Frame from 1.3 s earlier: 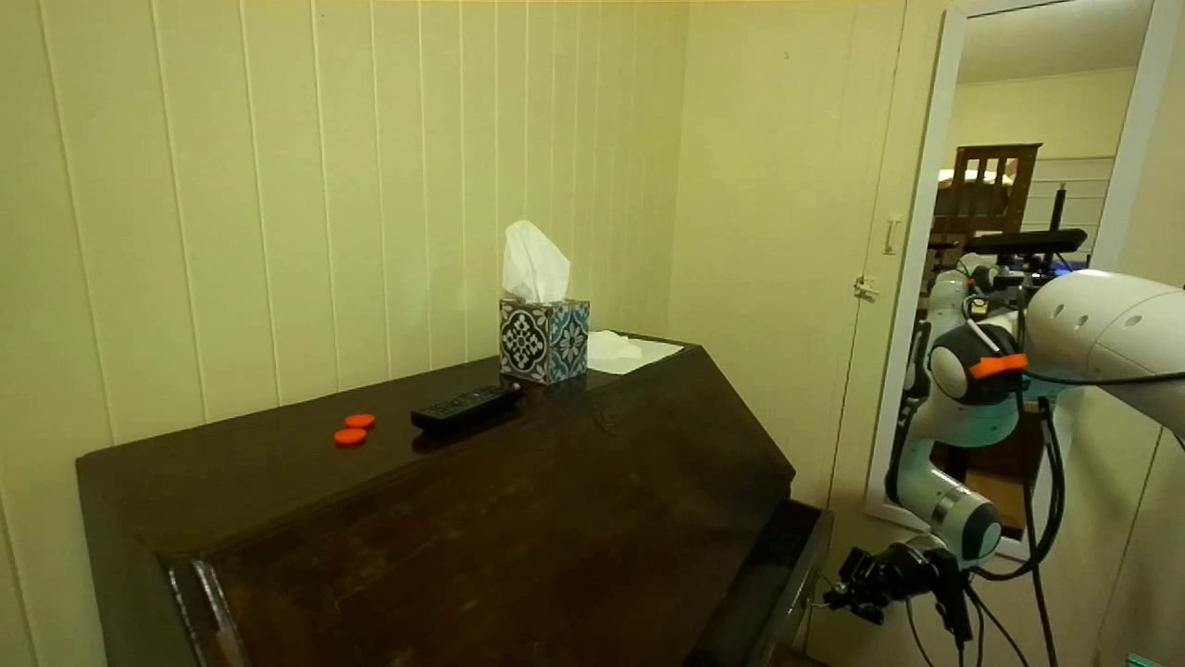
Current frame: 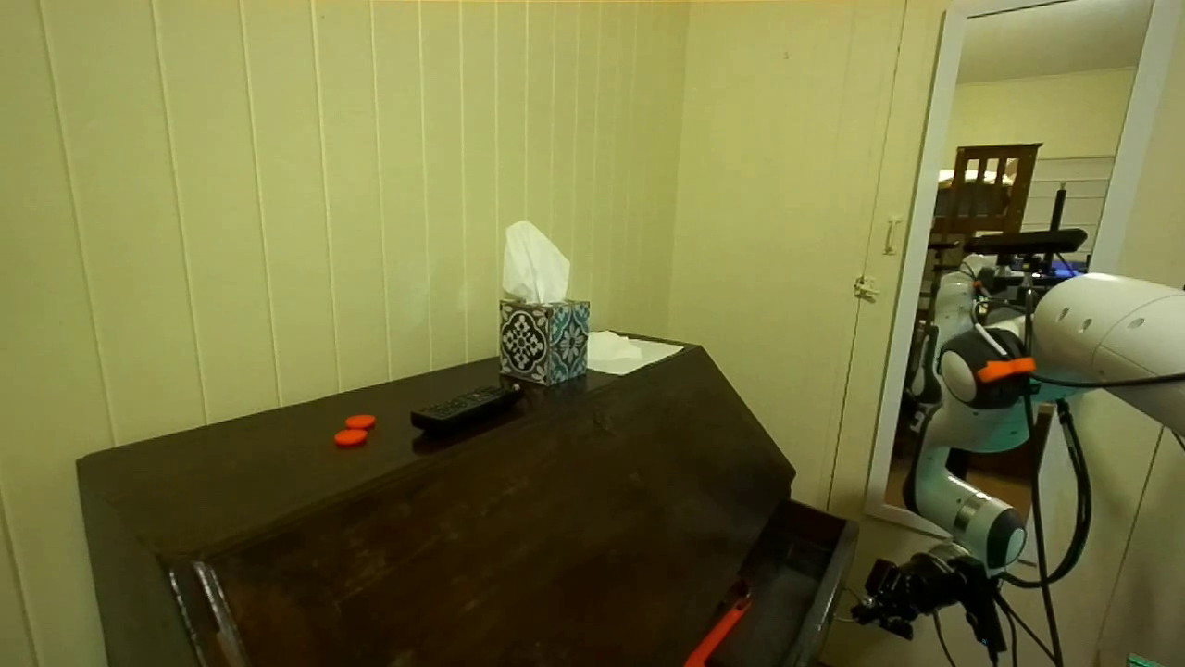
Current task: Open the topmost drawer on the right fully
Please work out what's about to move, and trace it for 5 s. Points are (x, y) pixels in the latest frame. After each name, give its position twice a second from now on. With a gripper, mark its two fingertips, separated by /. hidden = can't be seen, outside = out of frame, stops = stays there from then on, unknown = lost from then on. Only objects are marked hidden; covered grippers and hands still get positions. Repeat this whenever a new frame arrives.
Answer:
dark wooden drawer: (789, 597) (789, 597) (789, 597) (789, 597) (790, 597) (800, 600) (814, 603) stops
red-handled tool: (718, 632) (718, 632) (718, 632) (718, 632) (722, 632) (747, 637) (778, 643) stops
gripper: (863, 623)/(862, 620) (861, 622)/(860, 619) (863, 623)/(862, 620) (863, 623)/(862, 619) (867, 622)/(866, 619) (889, 626)/(887, 623) (928, 637)/(926, 634) (944, 652)/(940, 643) (1035, 665)/(1005, 632) (1039, 647)/(996, 618) (998, 592)/(952, 582)

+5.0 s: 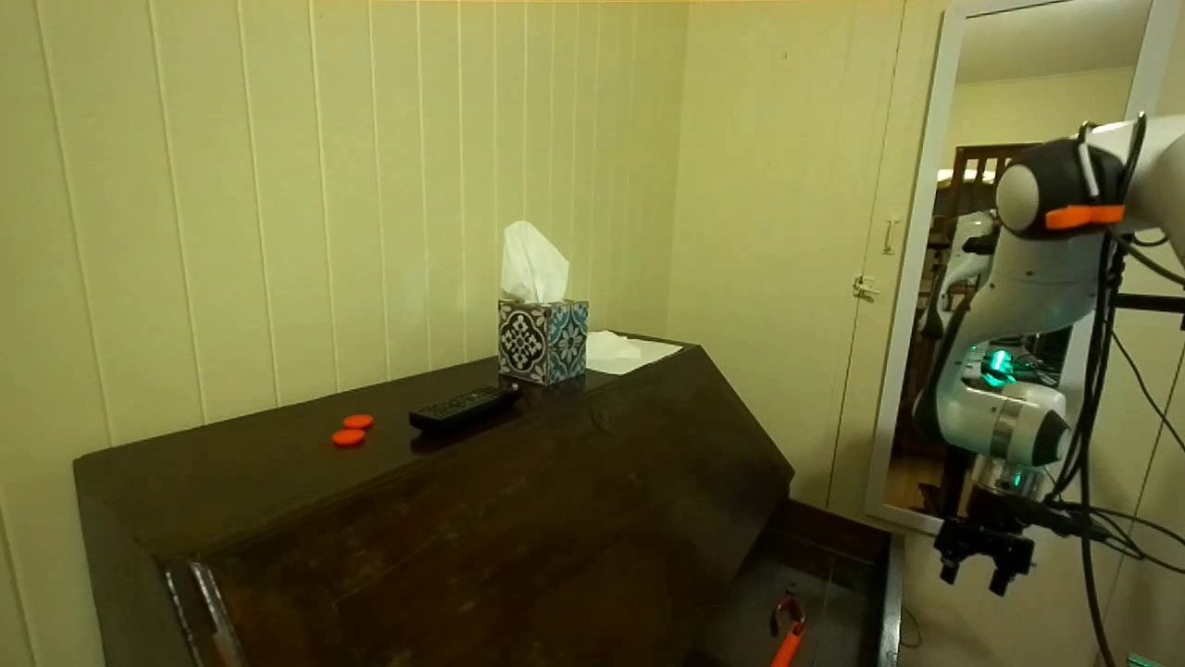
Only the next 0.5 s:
gripper: (998, 592)/(952, 582) (941, 532)/(898, 538)

